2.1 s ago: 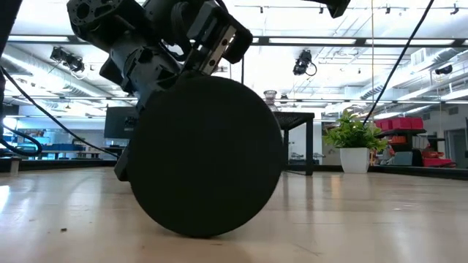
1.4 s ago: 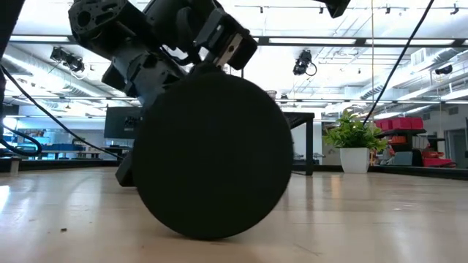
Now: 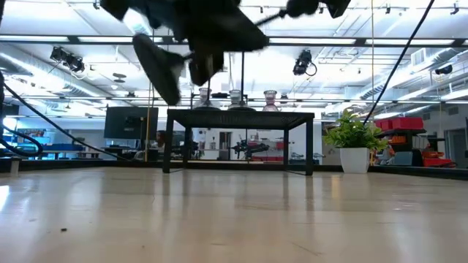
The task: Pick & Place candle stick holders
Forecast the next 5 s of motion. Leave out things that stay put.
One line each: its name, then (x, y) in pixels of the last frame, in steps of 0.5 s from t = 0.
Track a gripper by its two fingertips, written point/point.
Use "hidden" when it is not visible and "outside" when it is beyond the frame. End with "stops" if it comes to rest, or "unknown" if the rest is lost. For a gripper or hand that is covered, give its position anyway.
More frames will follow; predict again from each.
black candlestick holder: (218, 45) (197, 11) (198, 9) (203, 8) (214, 10) (247, 18) (274, 31) (288, 52) (295, 56) (290, 60) (279, 71)
robot's left gripper: (262, 40)/(262, 40) outside outside outside outside outside outside outside outside outside outside
robot's right gripper: outside outside outside outside outside outside (293, 3)/(293, 3) (296, 35)/(296, 35) (301, 50)/(301, 50) (291, 55)/(291, 55) (276, 60)/(276, 60)

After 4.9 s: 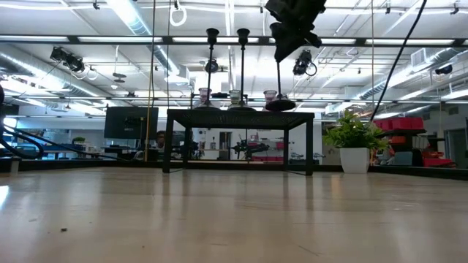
robot's right gripper: (275, 60)/(275, 60) (277, 63)/(277, 63) (277, 63)/(277, 63) (275, 66)/(275, 66) (273, 68)/(273, 68) (272, 68)/(272, 68) (272, 68)/(274, 69) (269, 66)/(275, 70) (271, 60)/(280, 65) (276, 35)/(284, 42) outside/(297, 1)

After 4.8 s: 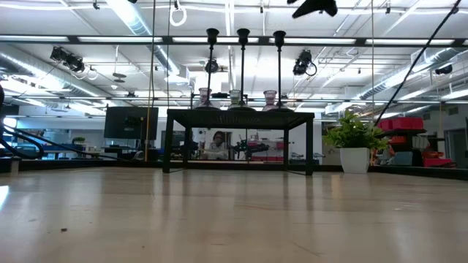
robot's left gripper: outside outside outside (137, 23)/(131, 13) (131, 67)/(127, 62) (130, 81)/(127, 79) (130, 81)/(127, 79) (123, 52)/(120, 45) stops
robot's right gripper: (285, 10)/(291, 21) outside outside outside (344, 37)/(338, 51) (338, 83)/(338, 93) (342, 84)/(339, 94) (355, 41)/(350, 56) outside/(375, 18) stops

